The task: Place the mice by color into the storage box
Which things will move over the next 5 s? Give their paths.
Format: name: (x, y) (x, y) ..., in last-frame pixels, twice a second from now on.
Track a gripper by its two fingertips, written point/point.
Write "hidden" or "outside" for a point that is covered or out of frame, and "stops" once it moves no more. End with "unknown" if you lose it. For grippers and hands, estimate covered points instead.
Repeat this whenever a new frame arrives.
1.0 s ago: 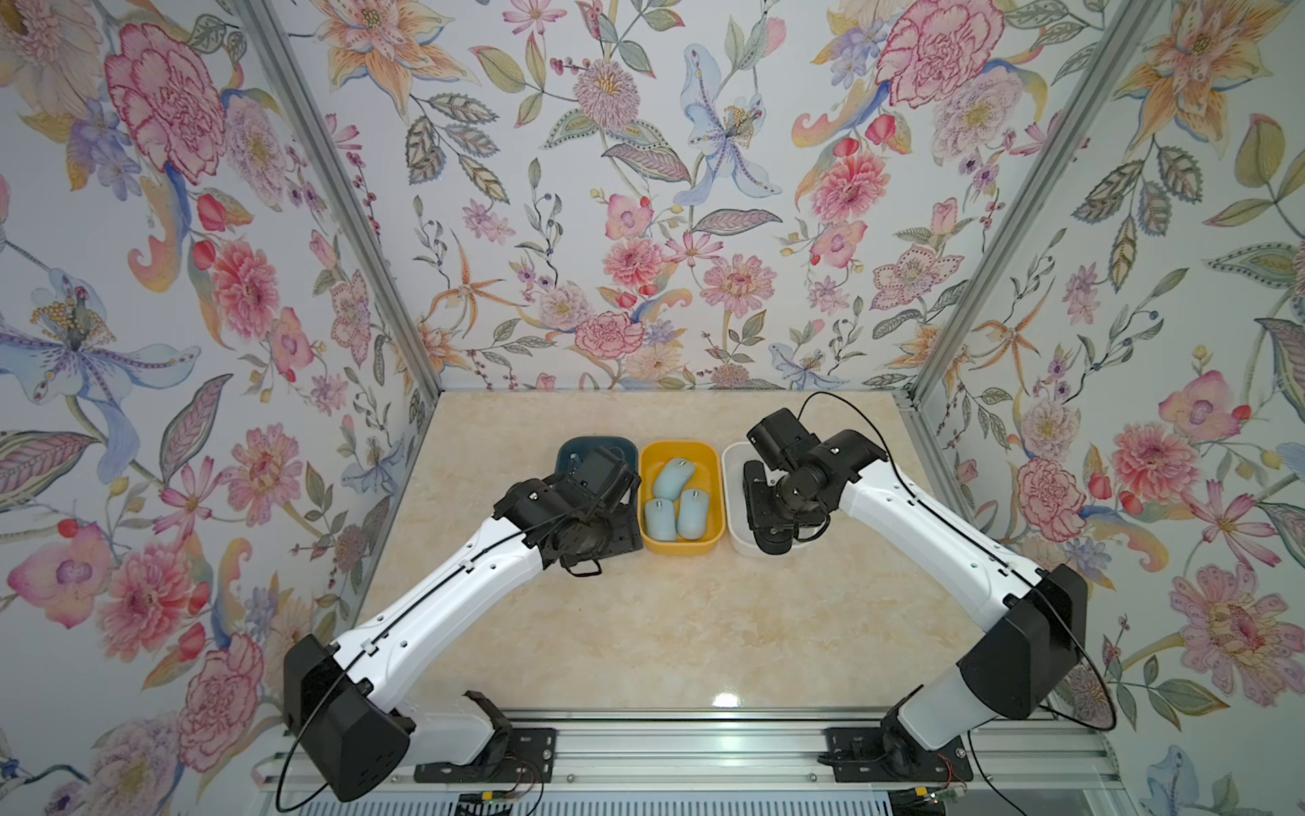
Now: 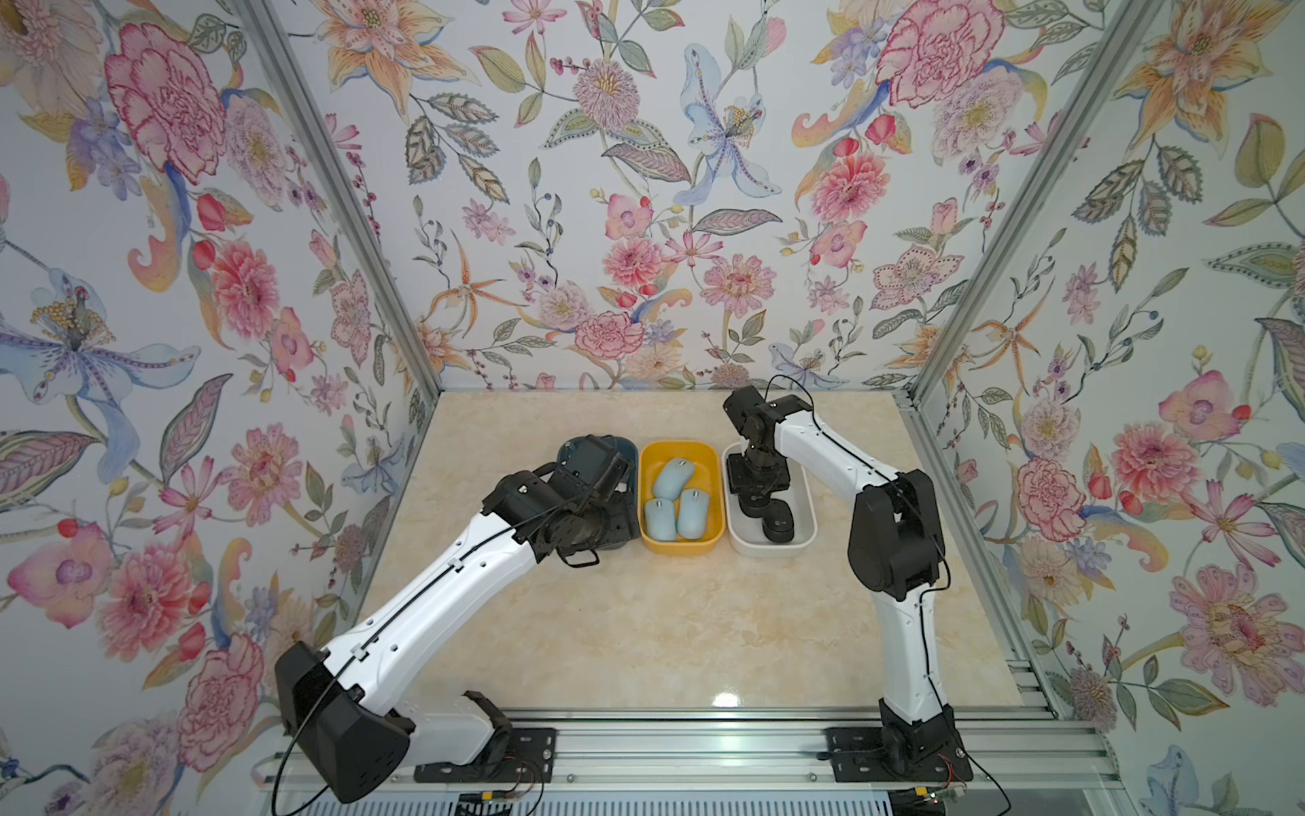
robot's left gripper: (588, 533)/(632, 521) (590, 533)/(635, 522) (590, 533)/(635, 522) (574, 522)/(620, 511) (515, 509)/(573, 502) (468, 511)/(523, 506) (479, 498)/(531, 499) (490, 477)/(542, 483) (488, 490)/(539, 496) (489, 505)/(539, 510) (488, 500)/(538, 506)
robot's right gripper: (736, 492)/(765, 490) (732, 501)/(762, 499) (732, 499)/(764, 497) (749, 435)/(787, 433) (781, 432)/(829, 429) (805, 462)/(861, 457) (836, 488)/(890, 490) (838, 504)/(889, 506) stops

